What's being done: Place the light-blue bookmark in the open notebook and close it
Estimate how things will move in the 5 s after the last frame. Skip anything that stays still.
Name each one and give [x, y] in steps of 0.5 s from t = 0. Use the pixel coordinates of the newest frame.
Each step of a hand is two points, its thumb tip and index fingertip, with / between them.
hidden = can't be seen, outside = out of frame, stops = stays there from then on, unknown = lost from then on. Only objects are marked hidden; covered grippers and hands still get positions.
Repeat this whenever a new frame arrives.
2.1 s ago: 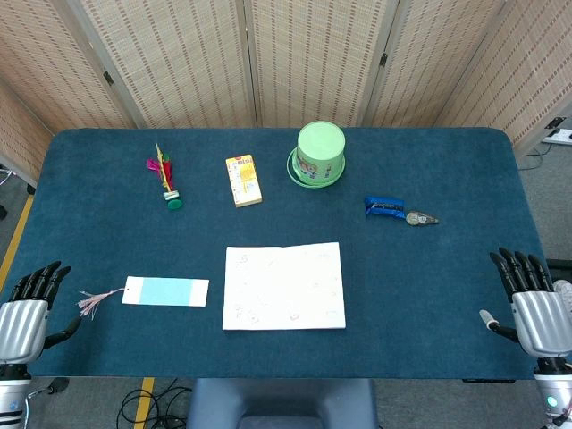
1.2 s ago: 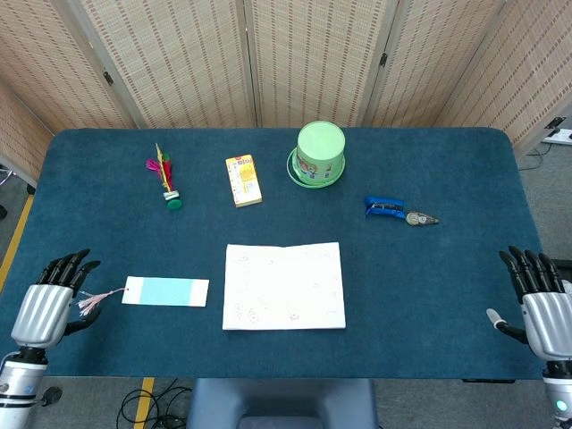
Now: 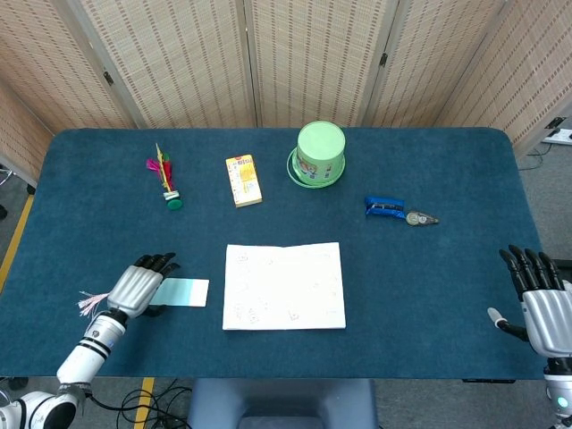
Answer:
light-blue bookmark with tassel: [165, 291] [165, 291] [165, 291] [165, 291] [165, 291] [165, 290] [162, 287] [165, 272] [217, 276] [258, 275] [279, 265]
left robot hand: [165, 307]/[180, 266] [170, 310]/[181, 272] [170, 310]/[181, 275] [170, 309]/[180, 276] [171, 308]/[180, 276] [172, 306]/[181, 275] [170, 301]/[177, 272] [168, 287]/[177, 258] [215, 289]/[235, 267] [257, 288]/[281, 272] [280, 276]/[303, 263]
right robot hand: [490, 309]/[500, 250] [490, 309]/[500, 250] [493, 310]/[504, 251] [495, 310]/[506, 251] [496, 310]/[507, 252] [495, 310]/[508, 252] [497, 310]/[510, 251] [499, 307]/[512, 249] [503, 308]/[517, 248] [508, 310]/[523, 250] [512, 311]/[528, 250]

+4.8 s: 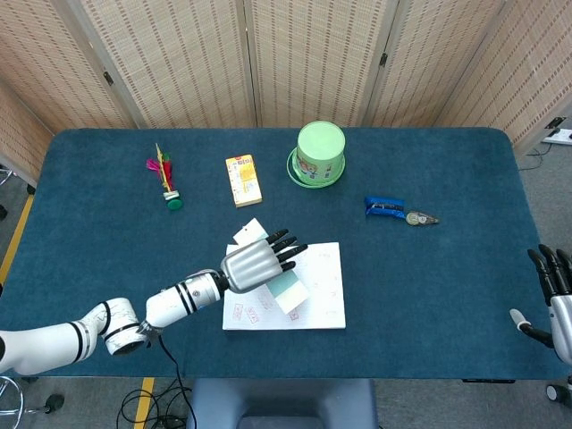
light-blue bookmark with tassel: [272, 266] [290, 263] [300, 278] [307, 287] stops
left robot hand: [273, 278]/[296, 265] [291, 273]/[314, 260] [303, 291]/[324, 280] [309, 302]/[331, 290] [290, 285]/[325, 257] [219, 257]/[237, 211] [158, 260]/[161, 209] [127, 278]/[125, 224] [115, 288]/[112, 234] [111, 291]/[106, 237] [107, 292]/[101, 238]
right robot hand: [512, 311]/[528, 250] [512, 310]/[528, 249] [515, 311]/[533, 250] [517, 311]/[536, 250] [514, 311]/[531, 251] [481, 307]/[479, 256] [442, 306]/[425, 268] [375, 301]/[352, 275] [325, 306]/[287, 273] [299, 300]/[263, 269] [294, 295]/[260, 264]

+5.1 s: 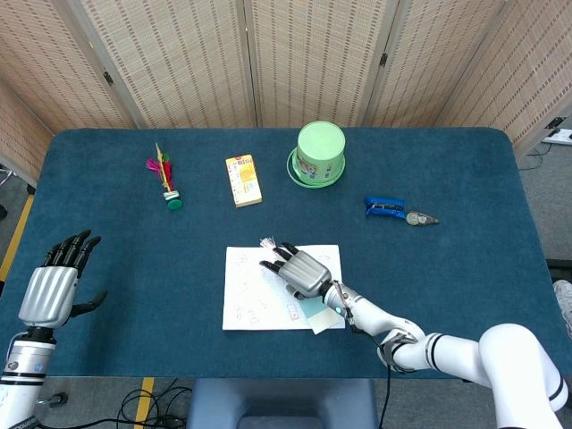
right robot hand: [294, 294]/[260, 263] [303, 287]/[271, 255] [328, 296]/[287, 255] [336, 323]/[292, 284] [340, 329]/[298, 292] [333, 329]/[287, 292] [330, 328]/[284, 291] [327, 326]/[281, 288] [324, 326]/[276, 288] [324, 323]/[279, 285] [328, 320]/[284, 282]

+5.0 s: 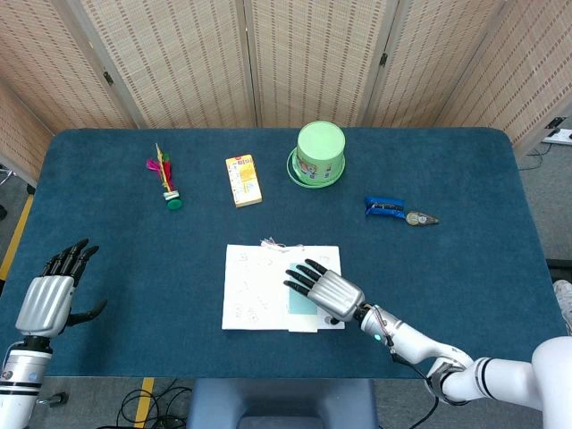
right robot hand: [328, 320]/[284, 282] [320, 309]/[275, 272] [319, 300]/[277, 264] [328, 288]/[294, 256] [319, 284]/[285, 253] [317, 281]/[285, 248] [311, 280]/[278, 248] [305, 282]/[271, 250] [307, 284]/[271, 252] [306, 306]/[266, 275] [308, 333]/[264, 298]

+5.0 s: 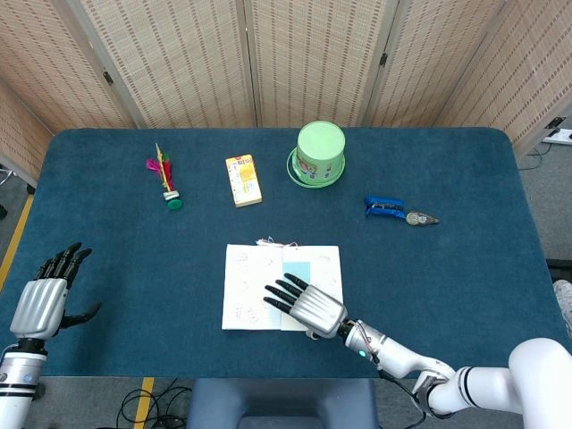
left robot hand: [100, 303]/[91, 249] [98, 304]/[89, 250] [97, 304]/[88, 250] [99, 301]/[91, 247] [122, 294]/[125, 247] [162, 295]/[179, 259] [189, 303]/[215, 272] [207, 313]/[236, 284] [221, 316]/[251, 289] [229, 318]/[260, 293] [237, 319]/[262, 296]
right robot hand: [308, 333]/[264, 298] [299, 336]/[255, 303] [300, 333]/[256, 299] [312, 333]/[267, 298] [359, 318]/[324, 275] [420, 309]/[402, 255] [447, 309]/[436, 252] [447, 309]/[438, 252] [452, 308]/[445, 250] [455, 308]/[449, 250] [459, 308]/[455, 249]

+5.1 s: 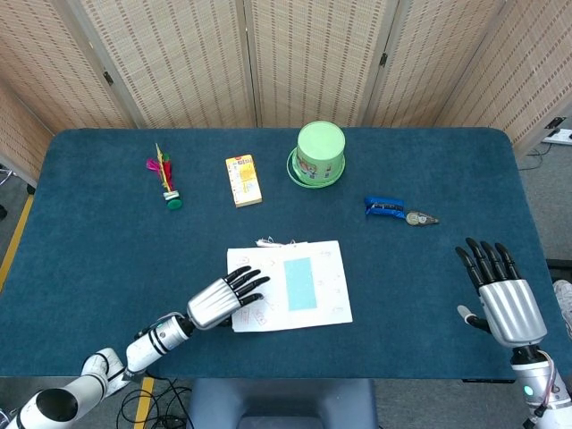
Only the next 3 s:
light-blue bookmark with tassel: [300, 284] [302, 282] [290, 290] [276, 298] [275, 306] stops
white notebook with yellow spine: [289, 286] [291, 282] [285, 288] [279, 294] [285, 303] [289, 305] [289, 307]
left robot hand: [239, 319]/[263, 297] [246, 312]/[259, 298] [245, 306]/[252, 297] [241, 315]/[249, 306] [260, 334]/[273, 326] [269, 324]/[295, 310] [241, 296]/[268, 267]
right robot hand: [459, 307]/[456, 248] [465, 307]/[463, 248] [467, 309]/[465, 249] [469, 313]/[468, 254] [476, 316]/[477, 257] [479, 316]/[484, 257] [480, 315]/[485, 255]

